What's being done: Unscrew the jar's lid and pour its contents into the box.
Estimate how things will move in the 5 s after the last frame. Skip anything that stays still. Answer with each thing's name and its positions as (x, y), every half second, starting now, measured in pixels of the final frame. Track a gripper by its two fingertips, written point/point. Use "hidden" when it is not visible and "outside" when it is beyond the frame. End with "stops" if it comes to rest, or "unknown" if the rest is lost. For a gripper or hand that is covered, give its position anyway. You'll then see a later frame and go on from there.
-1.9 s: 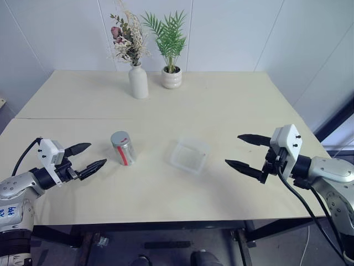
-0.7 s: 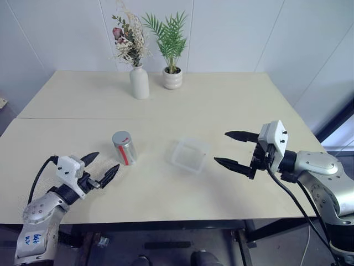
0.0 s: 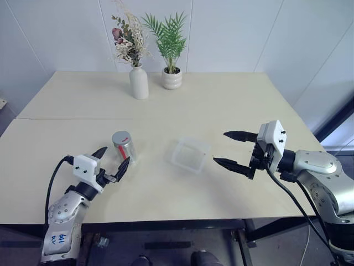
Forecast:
silver jar with red stripe: (125, 150) (125, 150) (125, 150) (128, 149) (142, 137) (164, 137) (176, 141) (179, 144) (181, 142) (181, 142) (183, 151)
gray lid with red arrow: (122, 138) (123, 138) (123, 138) (125, 138) (139, 124) (162, 122) (175, 126) (179, 129) (180, 127) (181, 127) (185, 136)
left gripper: (107, 147)/(130, 157) (110, 141)/(133, 149) (116, 136)/(138, 144) (121, 138)/(137, 144) (138, 126)/(150, 134) (162, 125)/(170, 136) (174, 128)/(179, 143) (177, 129)/(182, 147) (179, 127)/(183, 145) (179, 127)/(185, 145) (185, 136)/(188, 155)
right gripper: (223, 134)/(213, 158) (223, 134)/(213, 159) (224, 137)/(213, 161) (224, 136)/(213, 161) (217, 123)/(204, 147) (192, 106)/(173, 127) (182, 108)/(162, 127) (179, 113)/(159, 131) (178, 114)/(159, 132) (176, 115)/(163, 129) (174, 125)/(166, 142)

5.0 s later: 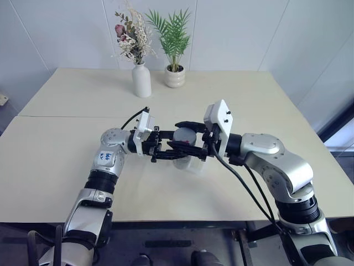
silver jar with red stripe: (183, 151) (186, 152) (187, 150) (187, 149) (189, 148) (185, 147) (182, 147) (182, 147) (188, 148) (191, 149) (188, 148)
gray lid with red arrow: (185, 136) (189, 136) (188, 134) (189, 133) (190, 132) (186, 132) (183, 132) (182, 132) (189, 133) (192, 134) (189, 132)
left gripper: (185, 136)/(188, 155) (189, 137)/(192, 155) (189, 136)/(192, 154) (190, 134)/(192, 153) (191, 132)/(194, 152) (187, 133)/(191, 151) (184, 133)/(188, 150) (184, 133)/(188, 150) (190, 134)/(193, 152) (194, 134)/(197, 153) (190, 133)/(194, 151)
right gripper: (174, 125)/(166, 142) (176, 126)/(171, 145) (174, 120)/(169, 145) (172, 115)/(168, 145) (175, 117)/(169, 145) (185, 115)/(178, 142) (195, 113)/(188, 140) (197, 114)/(189, 141) (184, 115)/(177, 142) (176, 115)/(169, 143) (187, 115)/(180, 143)

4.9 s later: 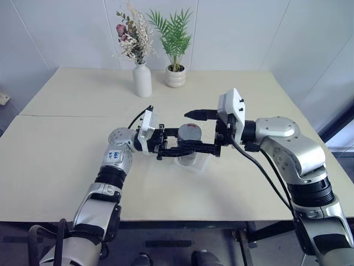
right gripper: (184, 115)/(178, 143) (199, 116)/(191, 143) (205, 111)/(195, 139) (196, 106)/(187, 134) (186, 109)/(177, 136) (177, 112)/(170, 139) (182, 113)/(175, 140) (189, 115)/(181, 142) (193, 116)/(185, 144) (193, 116)/(185, 143) (190, 117)/(182, 143)

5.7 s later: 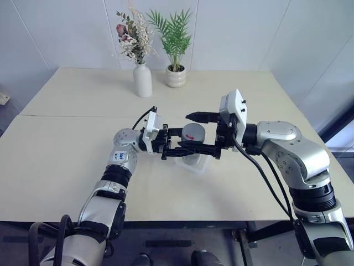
silver jar with red stripe: (192, 147) (192, 147) (192, 147) (193, 145) (193, 142) (193, 141) (193, 140) (193, 140) (194, 140) (195, 141) (207, 157)
gray lid with red arrow: (194, 132) (194, 132) (194, 131) (195, 130) (195, 126) (196, 124) (196, 124) (195, 124) (195, 123) (196, 122) (203, 96)
left gripper: (195, 132)/(197, 151) (195, 132)/(198, 151) (195, 132)/(199, 151) (196, 131)/(200, 149) (196, 128)/(200, 146) (195, 126)/(200, 145) (195, 126)/(200, 145) (195, 126)/(200, 145) (196, 126)/(201, 145) (197, 128)/(202, 146) (210, 144)/(213, 163)
right gripper: (185, 117)/(178, 143) (185, 116)/(177, 142) (182, 120)/(177, 139) (183, 119)/(178, 137) (183, 115)/(179, 135) (183, 114)/(179, 133) (182, 113)/(179, 132) (182, 113)/(179, 132) (182, 113)/(179, 132) (182, 111)/(179, 130) (188, 82)/(184, 105)

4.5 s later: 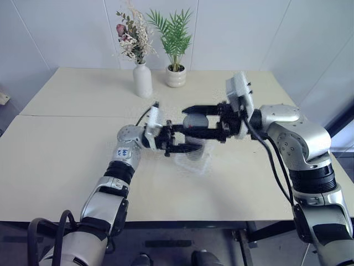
silver jar with red stripe: (195, 141) (207, 157) (196, 133) (175, 121) (168, 118) (168, 115) (172, 116) (178, 122) (188, 117) (195, 113) (200, 116)
gray lid with red arrow: (196, 122) (203, 96) (229, 93) (252, 132) (248, 167) stops
left gripper: (197, 128)/(202, 146) (210, 144)/(213, 163) (199, 122)/(203, 140) (176, 111)/(182, 126) (169, 108)/(176, 121) (169, 106)/(177, 120) (172, 107)/(180, 119) (175, 116)/(187, 119) (187, 115)/(199, 117) (195, 115)/(205, 118) (200, 118)/(209, 124)
right gripper: (182, 111)/(179, 130) (188, 82)/(184, 105) (218, 78)/(209, 99) (247, 120)/(234, 132) (249, 157)/(235, 161) (250, 151)/(231, 165) (248, 146)/(233, 170) (258, 144)/(240, 168) (264, 145)/(246, 169) (266, 142)/(248, 166) (265, 140)/(248, 164)

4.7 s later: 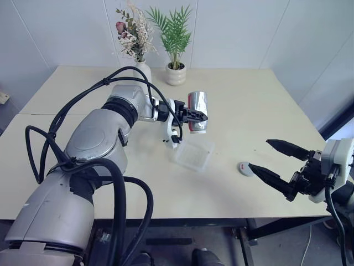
silver jar with red stripe: (198, 112) (202, 118) (206, 119) (209, 117) (204, 99) (172, 84) (167, 111) (163, 133) (161, 136) (158, 137) (158, 137)
small brown pellet: hidden hidden hidden (190, 161) (190, 160) (187, 160) (185, 160) (183, 160) stops
left gripper: (199, 115)/(208, 119) (201, 120)/(210, 127) (204, 121)/(212, 129) (208, 118)/(215, 127) (199, 96)/(211, 106) (164, 76)/(179, 87) (162, 103)/(175, 111) (160, 125)/(171, 131) (157, 126)/(170, 137) (149, 130)/(160, 146) (142, 136)/(147, 154)
right gripper: (266, 141)/(248, 165) (264, 139)/(247, 163) (261, 137)/(245, 161) (257, 134)/(242, 158) (255, 133)/(241, 158) (254, 135)/(243, 161) (256, 129)/(245, 156) (258, 125)/(247, 151) (256, 125)/(245, 151) (255, 128)/(245, 154) (256, 132)/(247, 158)

